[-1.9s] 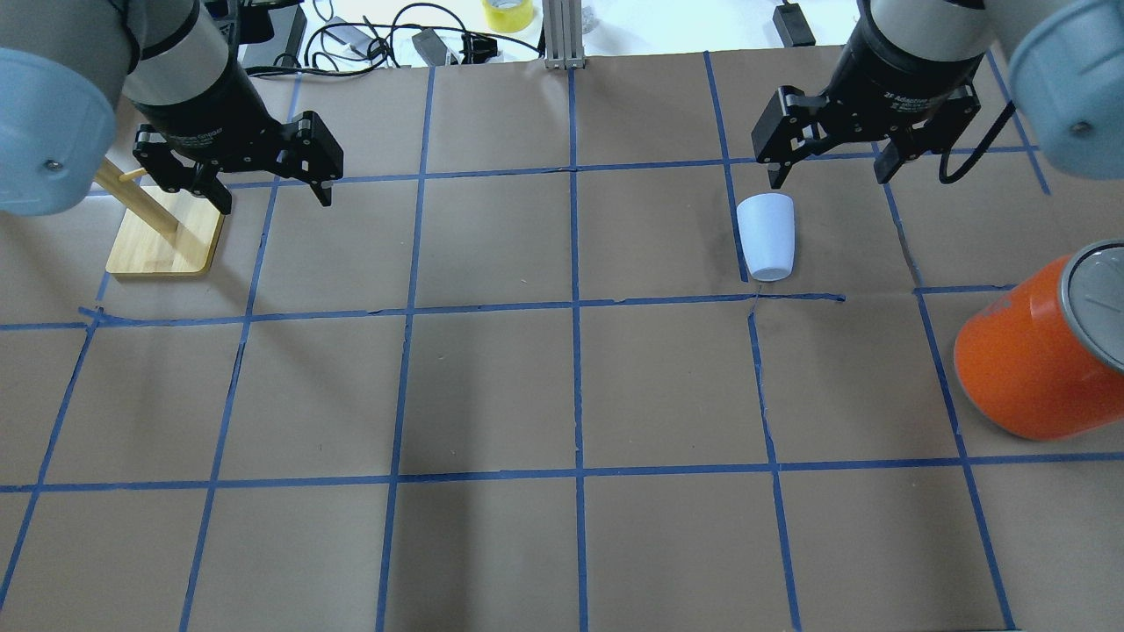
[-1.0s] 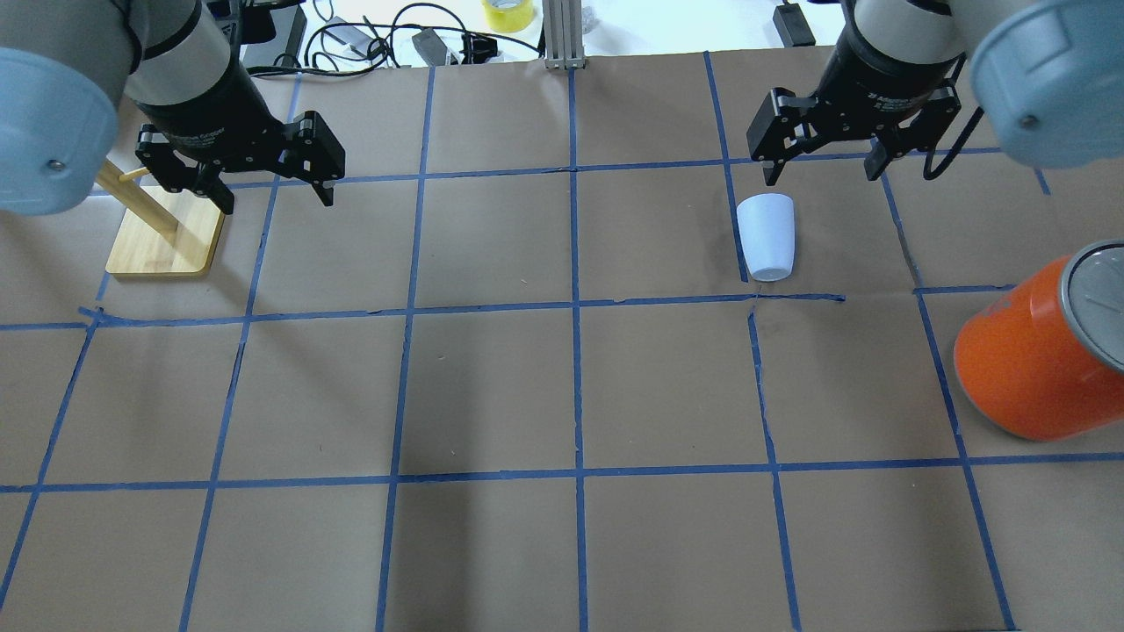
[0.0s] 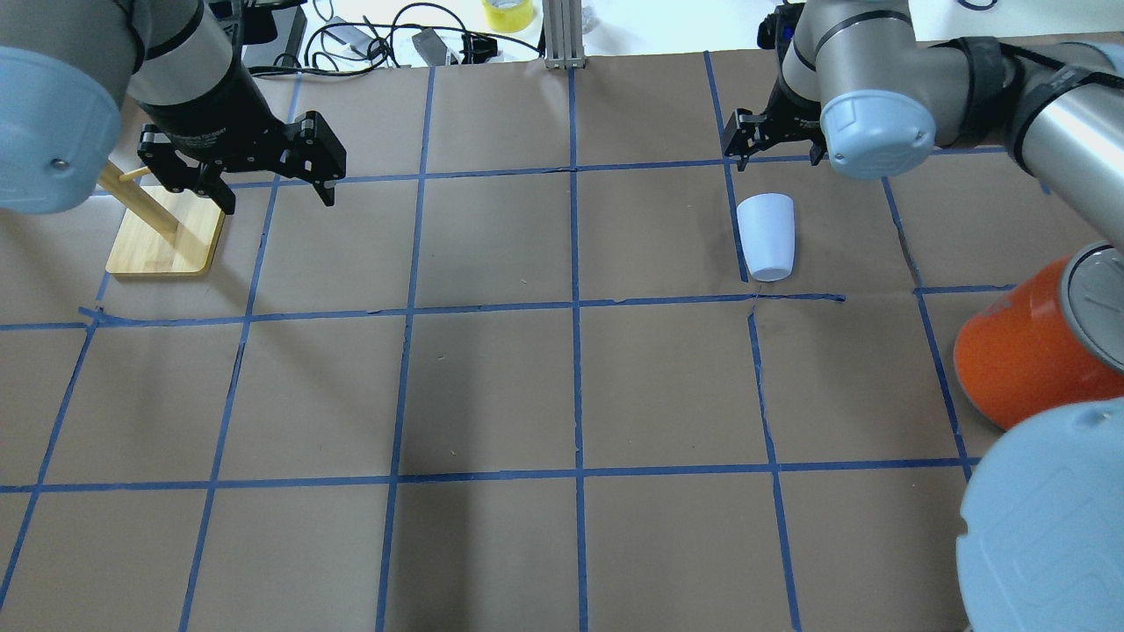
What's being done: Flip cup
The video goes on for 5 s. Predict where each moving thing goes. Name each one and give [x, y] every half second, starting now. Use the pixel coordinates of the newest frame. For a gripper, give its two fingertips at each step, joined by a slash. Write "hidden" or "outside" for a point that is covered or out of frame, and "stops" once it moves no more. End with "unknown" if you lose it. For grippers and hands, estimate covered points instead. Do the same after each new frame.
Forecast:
pale blue plastic cup: [766, 237] [766, 237] [766, 237] [766, 237] [766, 237] [766, 237] [761, 231] [691, 238] [592, 253] [572, 261] [553, 269]
robot's left gripper: [237, 208]/[328, 199] [237, 208]/[328, 200] [237, 208]/[328, 200] [236, 207]/[327, 199] [232, 204]/[324, 196] [221, 205]/[313, 195] stops
robot's right gripper: [744, 163]/[811, 159] [735, 190]/[797, 188] [735, 206]/[796, 208] [734, 215]/[795, 216] [733, 219]/[793, 221] [735, 225]/[794, 223] [737, 220]/[787, 218] [670, 201]/[722, 194] [558, 244]/[606, 221] [530, 282]/[556, 239] [515, 303]/[521, 254]

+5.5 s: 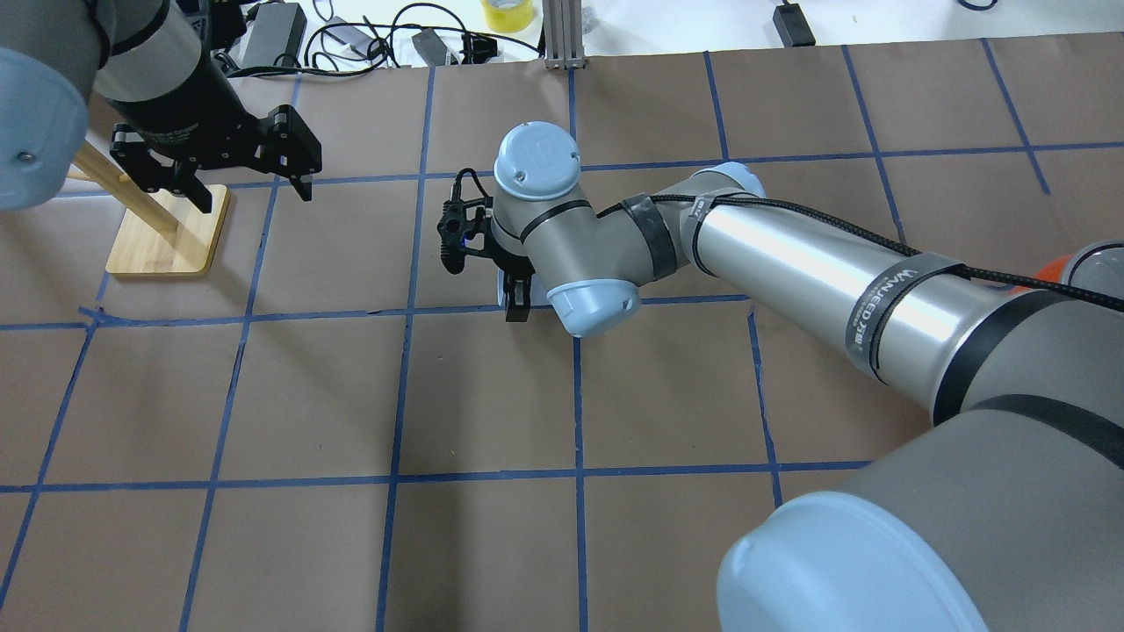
robot's left gripper: [214, 206]/[306, 194] [215, 206]/[306, 195] [215, 206]/[306, 195] [215, 206]/[306, 195] [216, 207]/[307, 196] [233, 210]/[320, 199] [323, 214]/[394, 196] [399, 227]/[458, 207] [457, 253]/[514, 234] [477, 266]/[531, 247] [498, 278]/[551, 257]
robot's right gripper: [514, 308]/[514, 259] [518, 310]/[517, 262] [519, 312]/[519, 260] [521, 286]/[523, 228] [537, 248]/[555, 188] [589, 195]/[633, 142] [697, 167]/[770, 135] [770, 165]/[861, 154] [791, 193]/[890, 183] [796, 178]/[895, 164] [789, 171]/[883, 154]

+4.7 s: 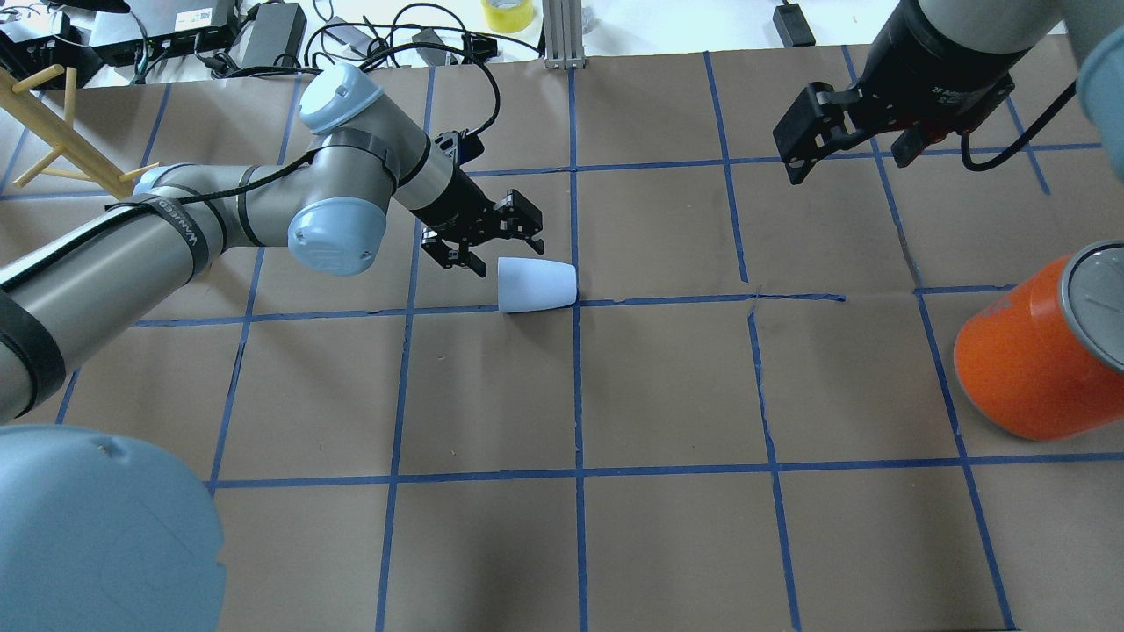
pale blue plastic cup: [536, 284] [537, 283] [538, 280] [525, 271] [501, 253] [452, 210] [396, 198] [339, 186] [332, 197] [338, 205] [340, 205]
robot's left gripper: [486, 270]/[540, 249] [502, 281]/[553, 261] [518, 272]/[546, 259] [526, 251]/[536, 245] [518, 232]/[522, 230] [473, 185]/[476, 183] [393, 149]/[396, 148] [357, 167]/[361, 167] [354, 182]/[358, 182] [359, 191]/[362, 191] [357, 193]/[362, 193]
robot's right gripper: [795, 174]/[892, 159] [785, 170]/[876, 154] [777, 153]/[864, 138] [777, 152]/[864, 136] [780, 159]/[868, 143] [791, 158]/[879, 140] [789, 162]/[877, 145] stops

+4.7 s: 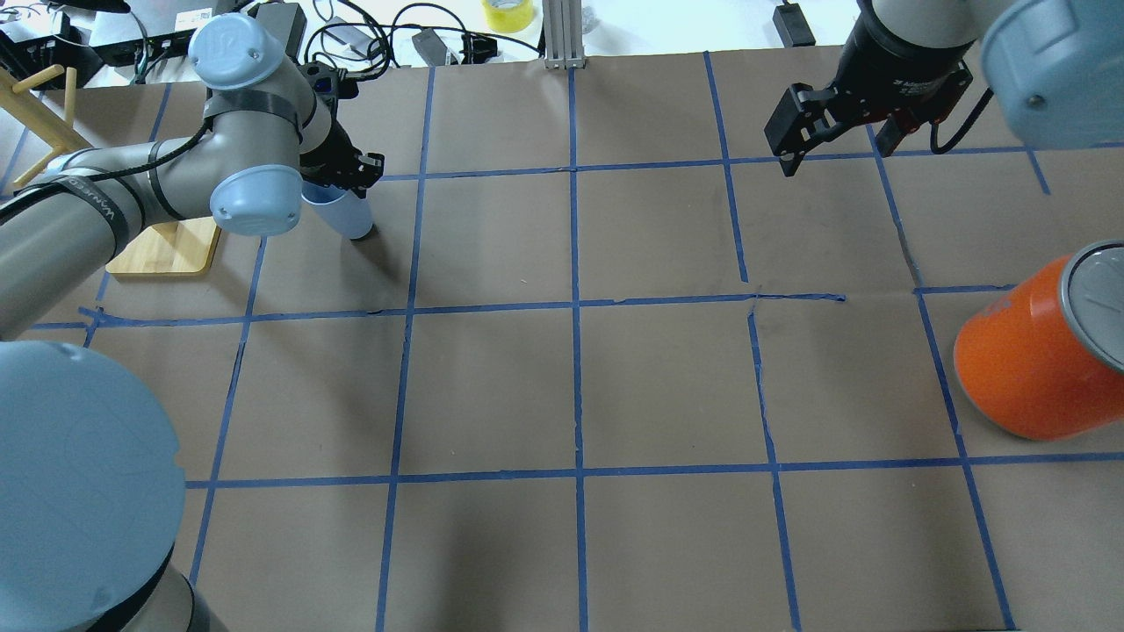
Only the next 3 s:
robot's left gripper: [358, 191]/[362, 191] [356, 193]/[363, 193] [319, 184]/[372, 183] [268, 161]/[341, 157] [238, 173]/[321, 168] [232, 205]/[319, 195] [247, 210]/[335, 201]

